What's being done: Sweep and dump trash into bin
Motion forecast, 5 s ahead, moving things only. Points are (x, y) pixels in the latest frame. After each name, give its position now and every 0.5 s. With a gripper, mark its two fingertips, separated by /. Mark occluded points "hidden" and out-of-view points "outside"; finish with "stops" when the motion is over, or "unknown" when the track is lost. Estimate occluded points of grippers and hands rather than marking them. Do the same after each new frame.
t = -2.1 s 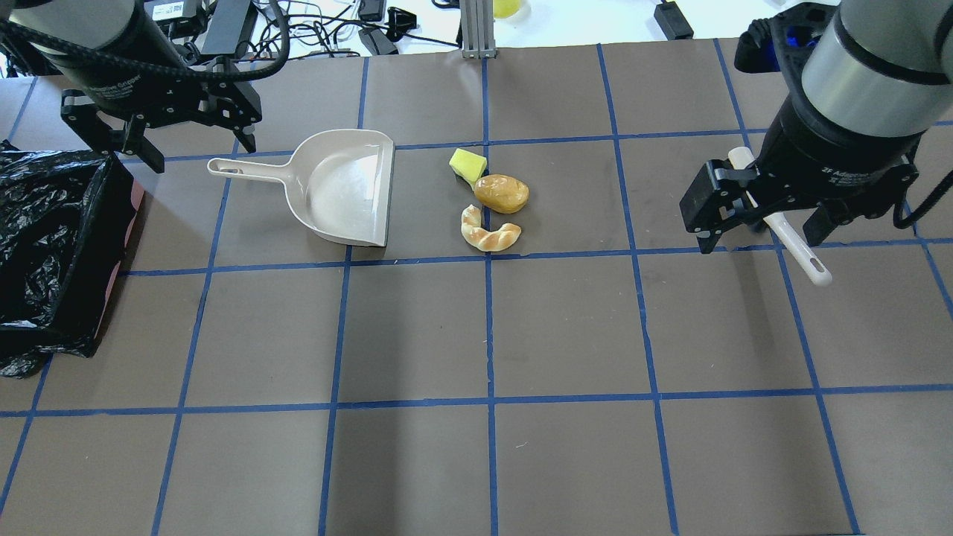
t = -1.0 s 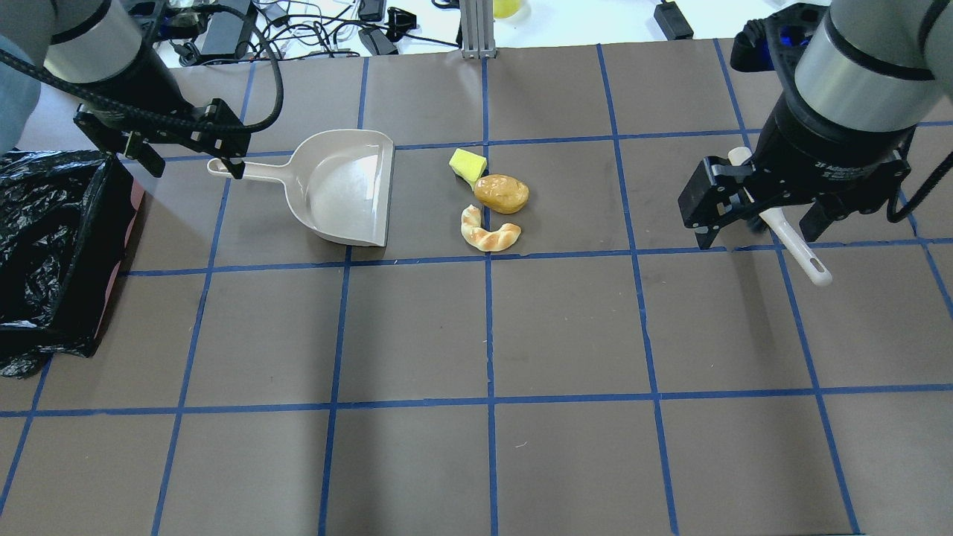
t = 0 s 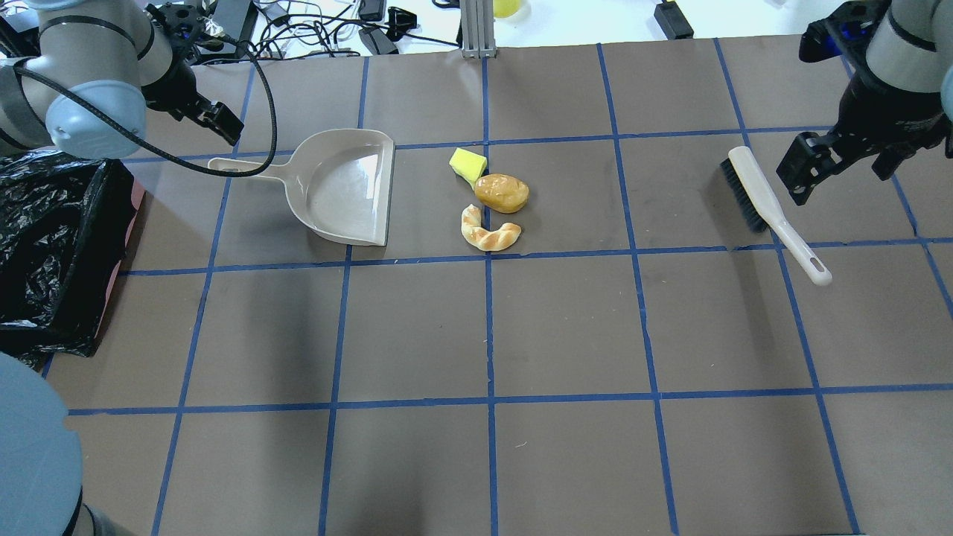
white hand brush with black bristles: (768, 208) (768, 208) (768, 208) (768, 208) (768, 208) (768, 208) (768, 208) (765, 208) (761, 208) (709, 190) (652, 181)
robot's left gripper: (185, 121)/(235, 143) (207, 115)/(242, 151) (206, 126)/(221, 170) (225, 135)/(221, 179) (237, 156)/(227, 197) (239, 152)/(230, 188) (246, 156)/(238, 190) (246, 164)/(241, 186) (246, 167)/(242, 182) (254, 165)/(250, 179) (262, 165)/(258, 179)
robot's right gripper: (799, 199)/(876, 176) (821, 215)/(884, 191) (801, 235)/(852, 215) (787, 250)/(834, 230) (779, 269)/(823, 250) (781, 272)/(818, 255) (786, 273)/(814, 261) (802, 266)/(815, 260) (796, 255)/(810, 250) (739, 233)/(754, 229) (659, 242)/(675, 240)

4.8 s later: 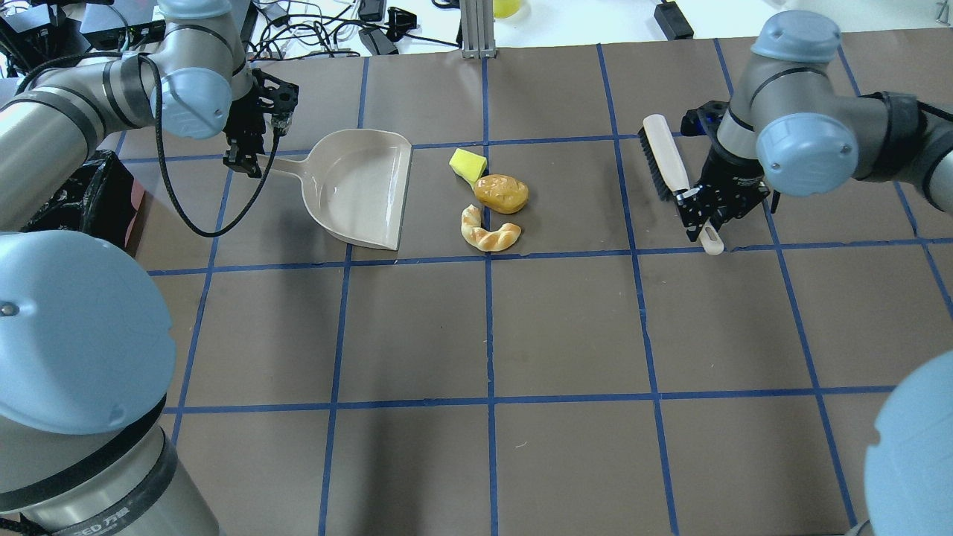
white hand brush with black bristles: (676, 179) (610, 186) (555, 192) (521, 195) (496, 192) (439, 192) (389, 198) (374, 202) (396, 201) (454, 204) (487, 237)
yellow sponge: (468, 164) (468, 164) (467, 163) (466, 161) (461, 159) hidden hidden hidden hidden (375, 152) (380, 152)
brown potato: (500, 194) (500, 194) (496, 193) (484, 192) (463, 189) (413, 187) hidden hidden (363, 180) (370, 182) (376, 182)
robot's left gripper: (260, 164)/(256, 178) (262, 165)/(258, 180) (263, 166)/(259, 180) (265, 166)/(262, 180) (266, 167)/(263, 181) (266, 166)/(263, 180) (267, 166)/(264, 180) (267, 166)/(264, 180) (268, 167)/(265, 181) (273, 167)/(270, 181) (281, 168)/(279, 182)
robot's right gripper: (692, 237)/(707, 235) (609, 244)/(625, 243) (553, 253)/(570, 253) (517, 255)/(534, 255) (480, 249)/(496, 250) (430, 250)/(446, 252) (378, 258)/(394, 261) (358, 260)/(375, 263) (380, 264)/(397, 267) (449, 277)/(466, 282) (477, 309)/(493, 316)

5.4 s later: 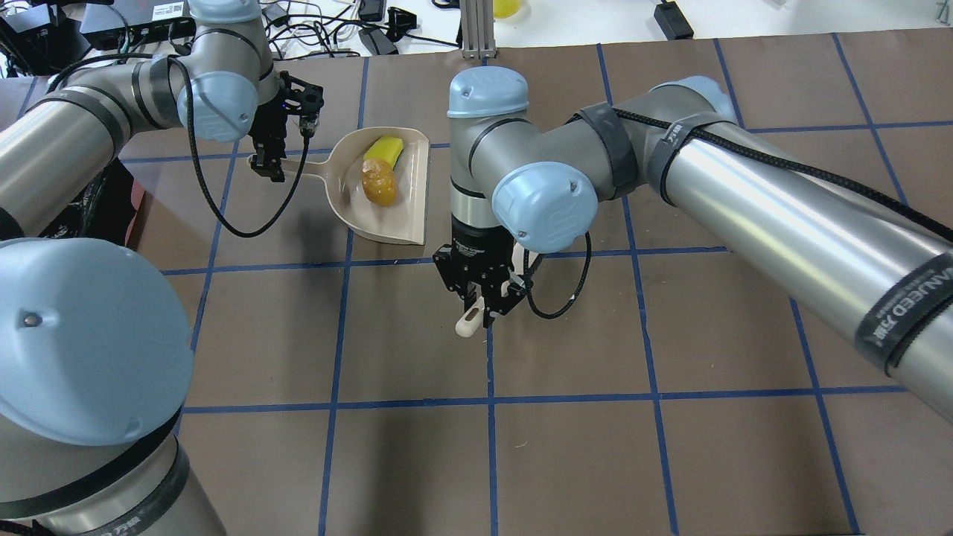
beige dustpan: (369, 182) (369, 182) (369, 182) (370, 182) (371, 182) (371, 180) (370, 176) (325, 158) (262, 135) (156, 151) (53, 185)
white hand brush with black bristles: (509, 264) (479, 253) (452, 231) (419, 216) (398, 208) (419, 197) (474, 176) (591, 165) (703, 162) (740, 165) (754, 173)
yellow sponge: (384, 152) (384, 152) (384, 152) hidden hidden hidden (384, 145) (340, 127) (279, 105) (184, 118) (116, 134)
brown potato: (380, 182) (380, 182) (380, 182) (372, 179) (360, 174) (358, 173) (356, 169) (310, 152) (246, 133) (141, 147) (67, 164)
croissant: hidden hidden hidden hidden hidden (374, 197) (373, 193) (329, 176) (267, 157) (164, 173) (89, 191)
robot's left gripper: (282, 169)/(279, 183) (281, 169)/(279, 183) (282, 170)/(279, 184) (284, 170)/(282, 184) (284, 169)/(282, 184) (286, 168)/(283, 182) (282, 163)/(279, 178) (253, 153)/(251, 168) (172, 135)/(169, 150) (21, 149)/(13, 166) outside
robot's right gripper: (464, 320)/(479, 328) (452, 310)/(468, 316) (420, 280)/(436, 285) (391, 268)/(407, 272) (370, 264)/(386, 269) (398, 267)/(414, 271) (476, 238)/(494, 241) (623, 230)/(642, 231) (733, 223)/(751, 222) (755, 227)/(772, 226) (773, 234)/(789, 233)

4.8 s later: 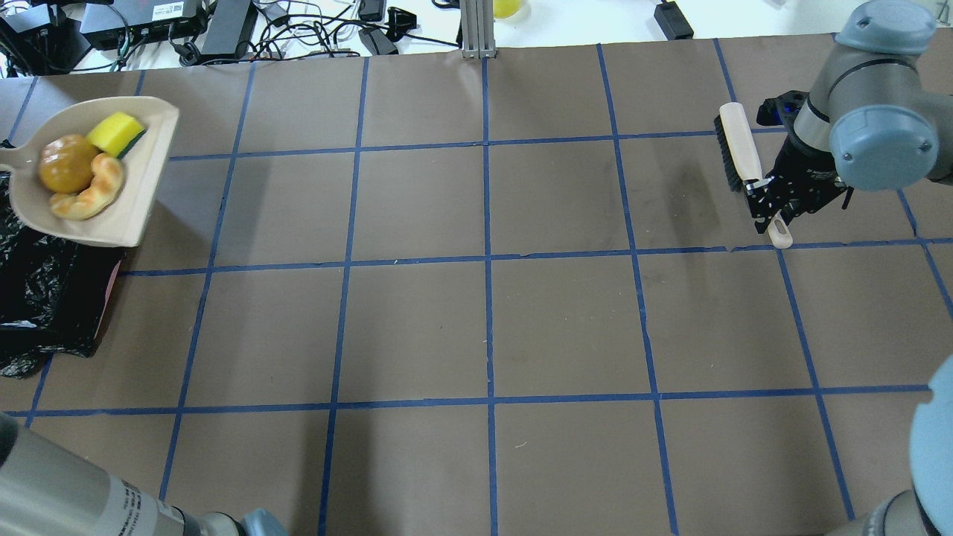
beige dustpan: (80, 170) (7, 212) (0, 213) (0, 211) (0, 211) (0, 211) (2, 196) (23, 166) (113, 131) (211, 120) (296, 130)
white hand brush with black bristles: (748, 168) (764, 182) (763, 186) stops
yellow sponge: (116, 134) hidden hidden (14, 189) (41, 203) (67, 216) stops
robot's left gripper: outside outside outside outside outside outside outside outside (11, 96)/(1, 113) (128, 103)/(123, 118) (208, 129)/(206, 143)
robot's right gripper: (770, 232)/(787, 231) (775, 240)/(791, 239) (771, 245)/(787, 245) (768, 243)/(788, 243) (765, 227)/(824, 226) (787, 213)/(859, 214) (723, 200)/(800, 192) (687, 201)/(764, 191) (674, 205)/(749, 195) stops

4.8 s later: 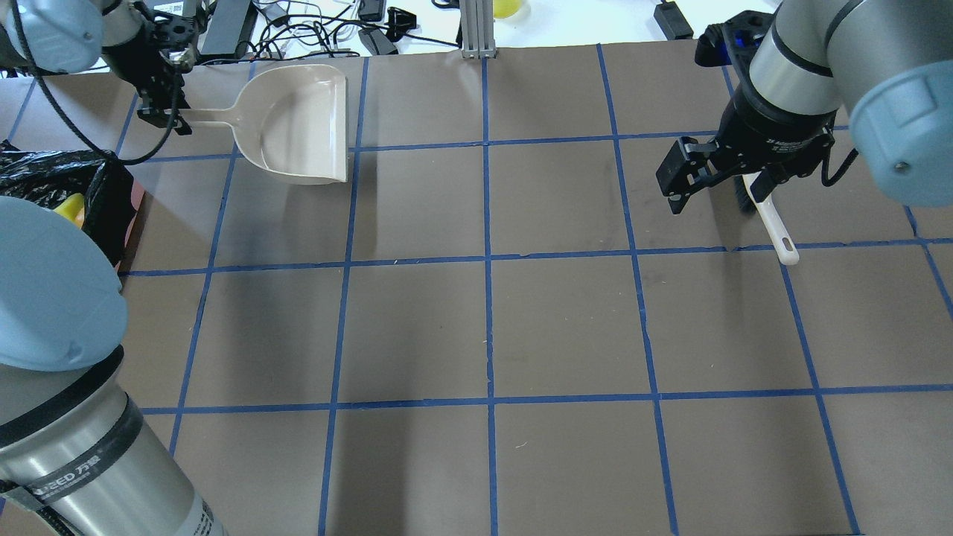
beige dustpan: (284, 122) (314, 144) (328, 168) (338, 178) stops
robot's left gripper: (184, 120)/(181, 134) (228, 149)/(227, 163) (238, 166)/(236, 179) (251, 173)/(248, 187) (252, 171)/(250, 187) (250, 146)/(245, 183) (235, 123)/(243, 161) (236, 113)/(269, 147) (204, 129)/(260, 153) (175, 161)/(251, 168) (172, 197)/(251, 198)

